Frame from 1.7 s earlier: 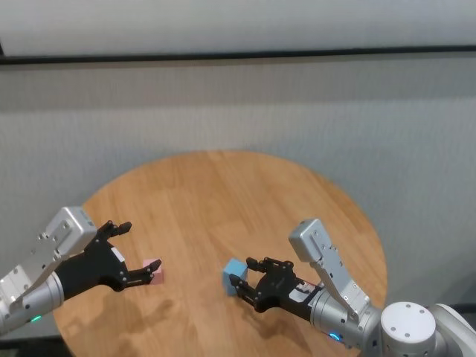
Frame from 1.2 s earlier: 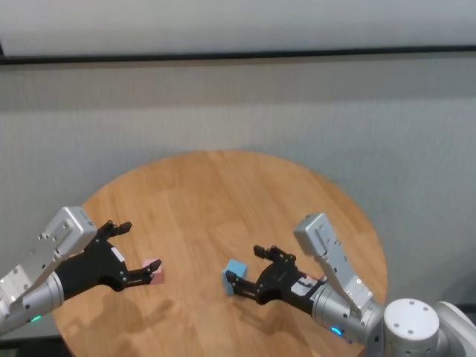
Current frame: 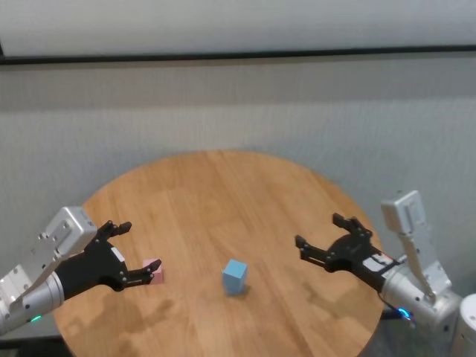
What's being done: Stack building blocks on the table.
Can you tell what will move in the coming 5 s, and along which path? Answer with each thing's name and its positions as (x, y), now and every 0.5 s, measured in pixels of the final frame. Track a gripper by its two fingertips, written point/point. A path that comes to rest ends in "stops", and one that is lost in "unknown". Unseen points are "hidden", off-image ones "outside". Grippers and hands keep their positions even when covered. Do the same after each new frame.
robot's left gripper: (131, 219)/(159, 254) (132, 219)/(160, 255) (134, 221)/(160, 255) (135, 224)/(160, 257) (136, 231)/(163, 263) (137, 237)/(165, 267) (138, 242)/(166, 271) (140, 246)/(168, 274) (142, 245)/(171, 273) stops
robot's right gripper: (296, 237)/(331, 218) (309, 240)/(344, 222) stops

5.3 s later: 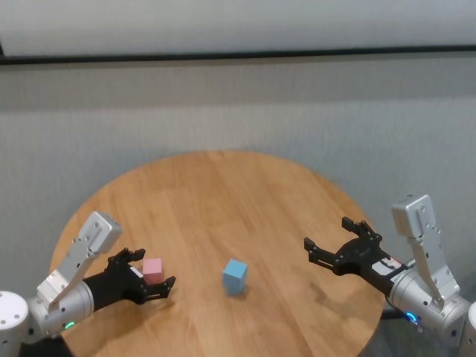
pink cube block: (153, 271) (153, 271) (153, 271) (154, 272) (157, 274) (157, 266) (167, 245) (188, 239) (209, 244) (224, 249) (233, 253)
robot's left gripper: (145, 247)/(173, 273) (145, 248)/(174, 274) (146, 250)/(175, 275) (151, 253)/(176, 275) (155, 255)/(173, 271) (154, 244)/(170, 260) (167, 221)/(181, 241) (195, 216)/(207, 239) (216, 221)/(228, 244) (231, 226)/(243, 249) (238, 231)/(250, 253)

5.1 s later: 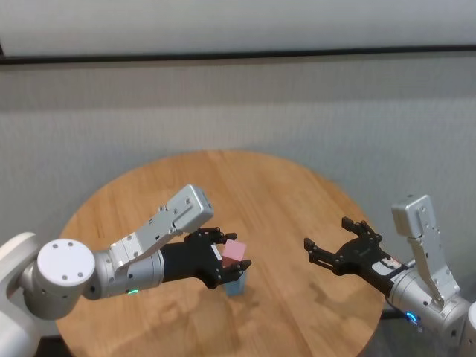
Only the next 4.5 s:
robot's left gripper: (238, 232)/(250, 254) (239, 233)/(251, 255) (240, 234)/(252, 256) (241, 235)/(253, 257) (242, 236)/(255, 258) (243, 236)/(255, 257) (242, 234)/(256, 258) (238, 227)/(257, 260) (229, 213)/(251, 250) (203, 199)/(228, 236)

